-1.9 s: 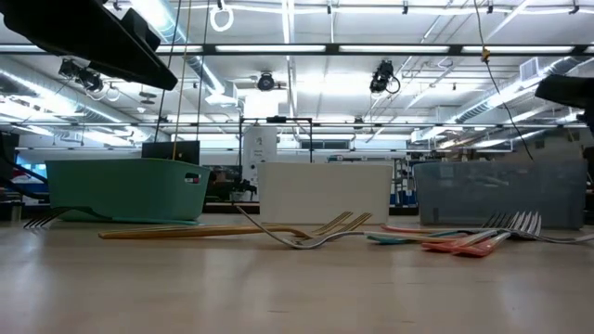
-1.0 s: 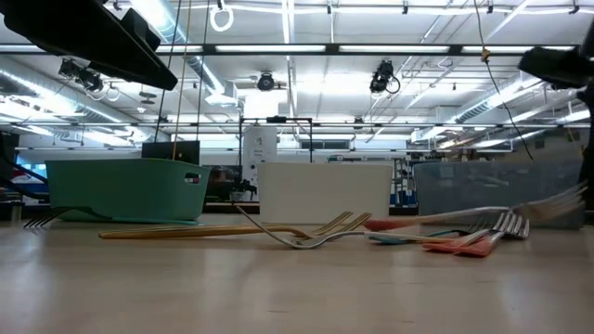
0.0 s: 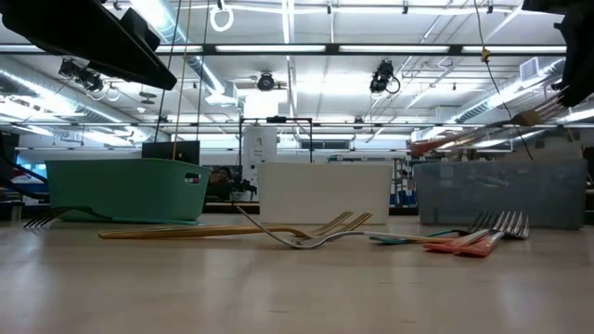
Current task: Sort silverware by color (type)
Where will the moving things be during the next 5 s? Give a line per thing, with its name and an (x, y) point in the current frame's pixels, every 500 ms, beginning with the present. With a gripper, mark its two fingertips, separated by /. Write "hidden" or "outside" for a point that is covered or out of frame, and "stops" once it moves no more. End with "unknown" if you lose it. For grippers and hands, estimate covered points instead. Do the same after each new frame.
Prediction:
red-handled fork: (490, 128) (501, 149) (503, 161) (513, 178) (518, 190) (522, 203) (522, 214) stops
robot's left gripper: (173, 85)/(156, 74) (171, 87)/(154, 75) (171, 87)/(153, 75) (171, 87)/(153, 75) (171, 87)/(153, 76) (171, 87)/(153, 76) (171, 87)/(154, 76) (173, 85)/(156, 73) (173, 86)/(157, 72) (174, 83)/(158, 69) (176, 77)/(161, 61)
robot's right gripper: (568, 103)/(567, 103) (569, 125)/(568, 124) (559, 135)/(557, 135) (571, 150)/(568, 149) (580, 159)/(568, 155) (578, 147)/(542, 132) (559, 138)/(529, 123) (531, 115)/(505, 103) (513, 117)/(482, 112) (518, 170)/(489, 166) (521, 203)/(497, 197)

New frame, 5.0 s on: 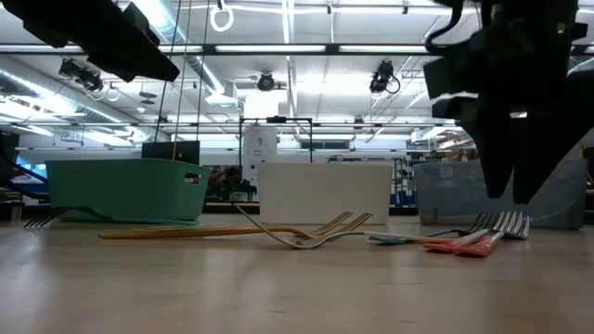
red-handled fork: (477, 237) (477, 237) (477, 237) (477, 237) (477, 237) (477, 237) (477, 237) (477, 237) (477, 236) (476, 235) (479, 214)
red-handled fork: (495, 238) (495, 238) (495, 238) (495, 238) (495, 238) (495, 238) (495, 238) (495, 238) (497, 239) (510, 239) (513, 239)
robot's left gripper: (176, 77)/(161, 61) (177, 75)/(161, 59) (178, 74)/(163, 58) (179, 73)/(163, 57) (179, 73)/(163, 57) (179, 73)/(163, 57) (179, 73)/(163, 57) (179, 73)/(163, 57) (195, 33)/(182, 4) stops
robot's right gripper: (521, 203)/(497, 197) (554, 212)/(534, 207) (533, 217)/(525, 216) (521, 211)/(515, 210) (512, 203)/(506, 203) (526, 202)/(520, 204) (543, 209)/(539, 212) (529, 197)/(519, 202) (500, 214)/(484, 212) (499, 240)/(485, 236) (511, 241)/(509, 240)

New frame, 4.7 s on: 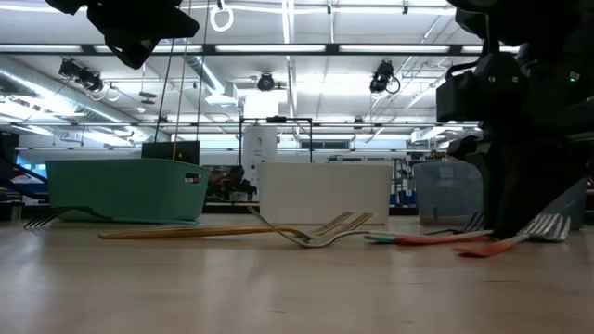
red-handled fork: (476, 235) (480, 199) (484, 164) (487, 164) (489, 163) (494, 175) (499, 193) (502, 205) (503, 213) (505, 216) (506, 219)
robot's left gripper: (196, 31)/(184, 2) (205, 34)/(194, 6) (223, 28)/(217, 0) (231, 17)/outside (229, 13)/outside outside outside outside outside outside outside
robot's right gripper: (505, 242)/(496, 239) (518, 232)/(516, 232) (496, 169)/(495, 169) (477, 130)/(477, 131) (488, 155)/(488, 155) (495, 172)/(495, 172) (497, 192)/(497, 192) (499, 207)/(499, 207) (497, 207)/(502, 208) (477, 171)/(481, 173) (448, 128)/(449, 136)

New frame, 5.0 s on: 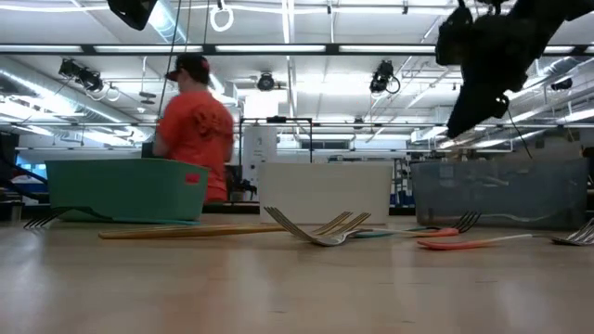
robot's right gripper: (448, 128)/(449, 136) (427, 67)/(426, 86) (432, 96)/(429, 115) (475, 159)/(469, 176) (468, 210)/(462, 222) (455, 209)/(450, 221) (448, 202)/(443, 215) (448, 202)/(443, 215) (448, 202)/(443, 215) (448, 202)/(443, 215) (416, 191)/(415, 203)

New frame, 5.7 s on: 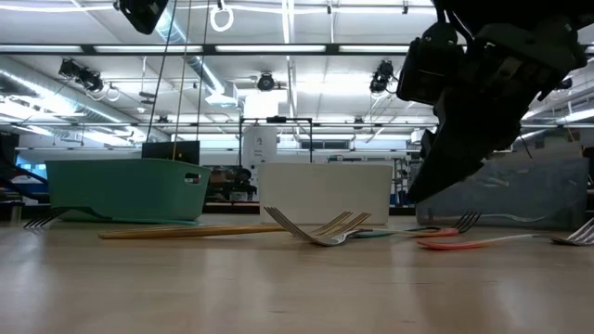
red-handled fork: (510, 238) (510, 238) (510, 238) (510, 238) (510, 238) (511, 237) (511, 211) (510, 180) (510, 148) (512, 164) (513, 181)
robot's left gripper: outside (199, 51)/(192, 33) (161, 68)/(149, 50) (168, 66)/(159, 50) (173, 29)/(165, 10) (174, 32)/(166, 12) (178, 26)/(170, 6) (181, 22)/(174, 1) (183, 23)/(177, 2) (185, 14)/outside (192, 23)/(185, 1)
robot's right gripper: (415, 189)/(409, 199) (412, 168)/(407, 174) (512, 203)/(493, 204) (546, 226)/(521, 223) (537, 245)/(515, 240) (543, 246)/(541, 246) (510, 196)/(510, 196) (480, 135)/(480, 135) (501, 145)/(502, 145) (509, 165)/(509, 165) (502, 177)/(503, 177)

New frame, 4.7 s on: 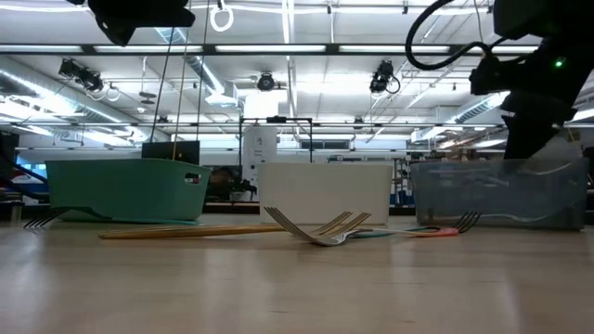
red-handled fork: (512, 170) (513, 189) (515, 216) stops
teal-handled fork: (110, 218) (110, 218) (110, 218) (110, 218) (104, 218) (116, 205) (127, 193) (157, 172) (262, 118) (309, 128) (323, 136)
robot's left gripper: (192, 19)/outside (190, 48)/(182, 23) (133, 151)/(123, 141) (107, 188)/(89, 191) (93, 215)/(66, 223) (93, 226)/(70, 235) (86, 233)/(83, 234) (163, 176)/(161, 176) (247, 133)/(247, 133) (295, 140)/(295, 140) (313, 138)/(312, 140)
robot's right gripper: (505, 171)/(505, 171) (504, 179)/(505, 178) (461, 142)/(465, 140) (406, 74)/(406, 81) (373, 84)/(372, 94) (342, 116)/(344, 122) (343, 115)/(345, 123) (347, 123)/(350, 131) (358, 140)/(360, 149) (418, 160)/(418, 165) (454, 139)/(453, 146)

